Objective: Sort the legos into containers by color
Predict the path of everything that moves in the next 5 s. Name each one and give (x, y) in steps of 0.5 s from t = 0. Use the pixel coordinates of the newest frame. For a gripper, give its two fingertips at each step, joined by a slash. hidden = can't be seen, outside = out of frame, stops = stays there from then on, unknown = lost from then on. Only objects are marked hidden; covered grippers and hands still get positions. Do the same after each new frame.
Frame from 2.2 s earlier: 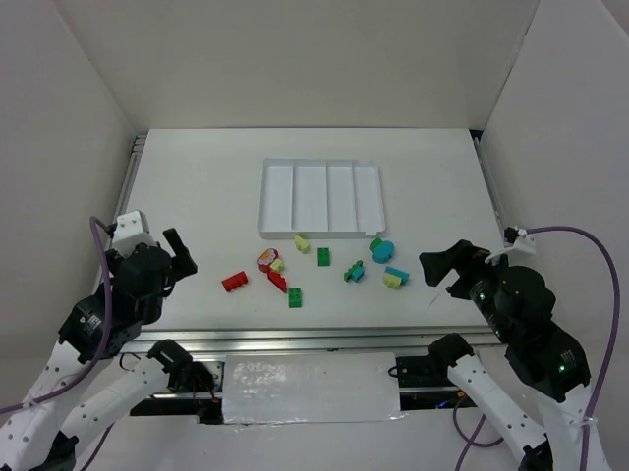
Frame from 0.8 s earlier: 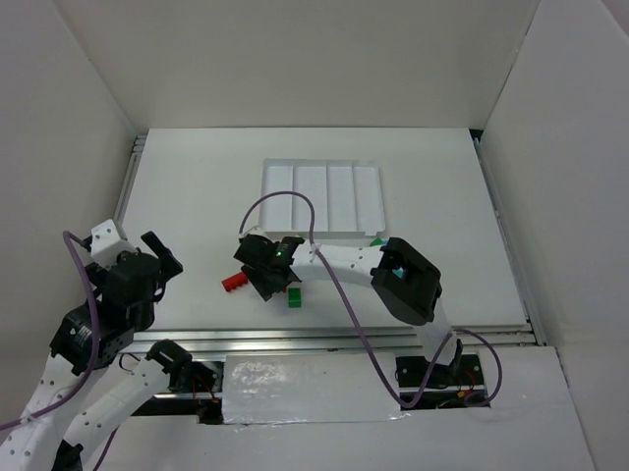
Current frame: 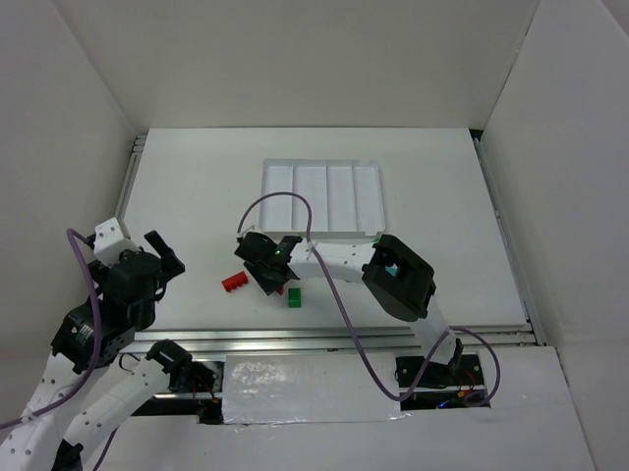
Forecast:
red sloped brick: (276, 284) (264, 266) (262, 229) (280, 198) (276, 208) stops
long red brick: (235, 282) (235, 282) (235, 282) (235, 282) (235, 282) (235, 282) (235, 282) hidden hidden hidden (237, 264)
robot's right gripper: (270, 287)/(280, 279) (266, 288)/(273, 283) (272, 189)/(280, 188) (277, 196)/(284, 196) (266, 201)/(286, 201) (232, 238)/(265, 233) (221, 262)/(254, 267) (222, 277)/(248, 283) (233, 286)/(233, 286) (215, 282)/(238, 272) (223, 250)/(241, 237)

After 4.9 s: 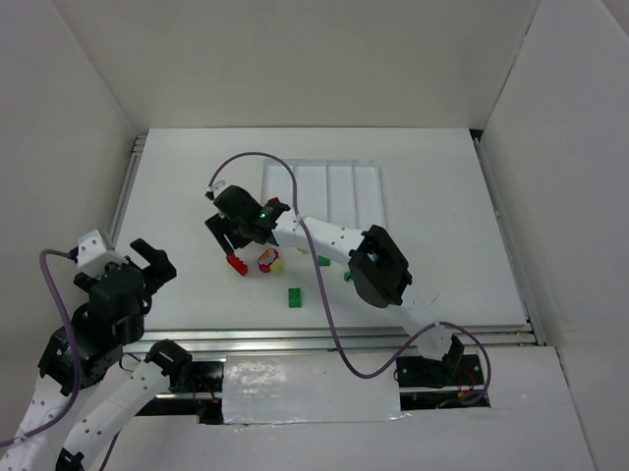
long red brick: (237, 264) (237, 264) (237, 264) hidden hidden (283, 189) stops
robot's left gripper: (126, 271)/(162, 250) (127, 270)/(162, 250) (127, 269)/(163, 249) (128, 269)/(163, 249) (138, 264)/(175, 248) (139, 263)/(176, 247) (147, 260)/(184, 247) stops
robot's right gripper: (224, 249)/(242, 235) (228, 268)/(239, 258) (233, 268)/(239, 263) (262, 185)/(269, 183) (270, 185)/(277, 182) (271, 185)/(290, 178) (273, 199)/(304, 194) (253, 245)/(285, 248) (258, 258)/(287, 263) (253, 267)/(276, 269) (254, 283)/(276, 273)

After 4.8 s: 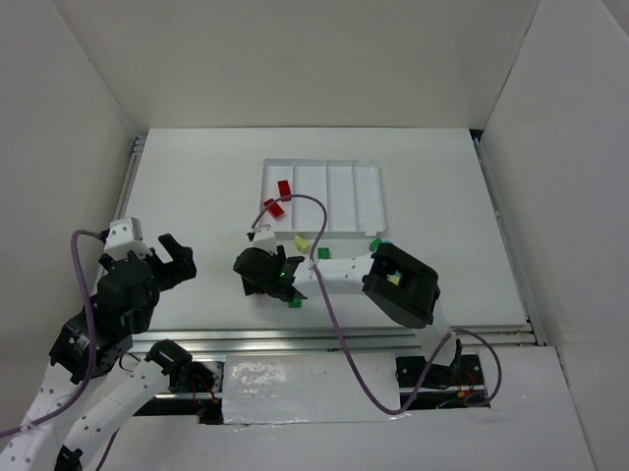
red rounded brick with picture: hidden (253, 273) (254, 285) (260, 280) (259, 280) (263, 286) (265, 293) (266, 295) (271, 291) (281, 245) (272, 202)
small lime square brick: hidden hidden (268, 282) hidden hidden (281, 287) (282, 290) (284, 293) (301, 281) (333, 255) (347, 256)
robot's left gripper: (152, 258)/(189, 247) (187, 253)/(220, 244) (240, 272)/(262, 267) (259, 278)/(268, 278) (260, 277)/(267, 278) (260, 269)/(266, 275) (273, 284)/(273, 295) (275, 287)/(274, 299) (278, 283)/(277, 294) (281, 238)/(288, 243) (268, 180)/(281, 180)
robot's right gripper: (250, 281)/(273, 274) (244, 282)/(264, 264) (246, 295)/(265, 270) (246, 290)/(266, 265) (238, 297)/(262, 264) (283, 296)/(297, 264) (283, 312)/(287, 285) (281, 306)/(281, 292) (287, 299)/(288, 288) (325, 261)/(331, 254) (345, 260)/(352, 255)

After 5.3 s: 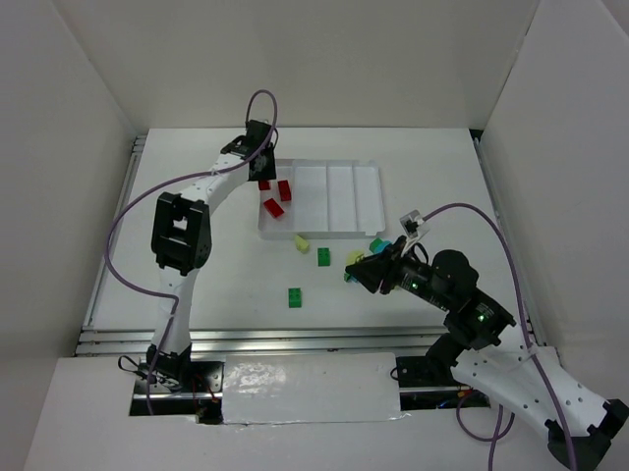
small lime square brick: (355, 259) (349, 261) hidden hidden (311, 204) hidden hidden (313, 204) (313, 204) hidden hidden
robot's left gripper: (258, 177)/(270, 176) (260, 177)/(279, 176) (245, 187)/(274, 181) (212, 227)/(244, 219) (190, 251)/(224, 249) (191, 253)/(226, 251) (194, 253)/(228, 252) (195, 253)/(229, 253) (196, 253)/(230, 254) (191, 252)/(225, 252) (191, 252)/(225, 252)
robot's right gripper: (346, 266)/(353, 262) (340, 269)/(347, 265) (329, 255)/(339, 254) (294, 202)/(305, 203) (299, 200)/(309, 200) (297, 213)/(322, 211) (287, 245)/(306, 237) (291, 251)/(309, 242) (294, 249)/(304, 244) (291, 256)/(298, 252) (293, 191)/(301, 190)

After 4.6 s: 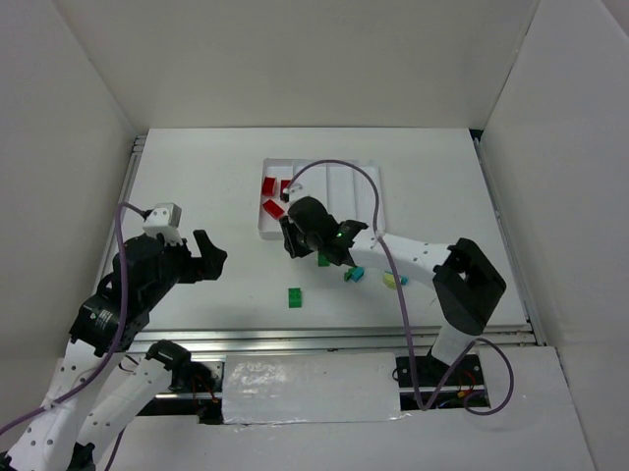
long blue brick: (397, 275) (397, 275) (397, 275) (397, 275) (397, 275) hidden hidden hidden (308, 293) (295, 280) (288, 275)
robot's left gripper: (190, 252)/(225, 252) (191, 253)/(226, 252) (193, 253)/(227, 253) (195, 253)/(229, 253) (197, 254)/(231, 256) (199, 255)/(232, 259) (199, 255)/(232, 259) (199, 255)/(232, 260) (254, 260)/(277, 262) (284, 281)/(298, 280) (295, 285)/(301, 286)
robot's right gripper: (288, 245)/(294, 242) (298, 191)/(305, 190) (290, 201)/(310, 198) (327, 218)/(359, 221) (374, 263)/(404, 275) (382, 266)/(411, 280) (382, 274)/(409, 286) (380, 274)/(401, 282) (314, 293)/(336, 280) (280, 295)/(297, 272) (275, 297)/(298, 266)

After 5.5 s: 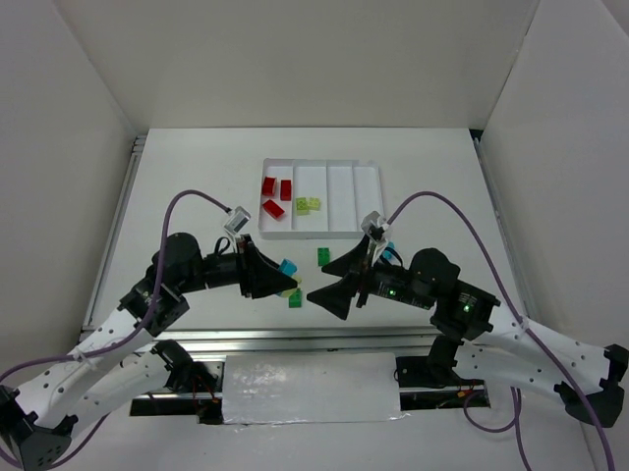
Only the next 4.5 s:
lime curved brick: (290, 287) (289, 297) (284, 305) (284, 296) (283, 292) (283, 287) (301, 287) (320, 267) hidden hidden
long blue brick: (285, 274) (285, 284) (282, 291) (278, 284) (276, 280) (272, 280) (273, 282) (266, 275) (245, 266) (239, 265)
robot's left gripper: (292, 276)/(296, 282) (295, 289)/(294, 298) (293, 293)/(291, 303) (290, 285)/(290, 295) (288, 280)/(287, 288) (285, 277)/(284, 286) (286, 282)/(286, 291) (285, 277)/(286, 286) (241, 259)/(251, 262) (237, 263)/(249, 265)
robot's right gripper: (306, 293)/(320, 269) (298, 294)/(302, 282) (292, 295)/(294, 287) (292, 312)/(295, 295) (279, 309)/(281, 293) (270, 298)/(271, 289) (285, 302)/(286, 292) (307, 286)/(311, 278) (310, 210)/(321, 211) (304, 213)/(316, 214)

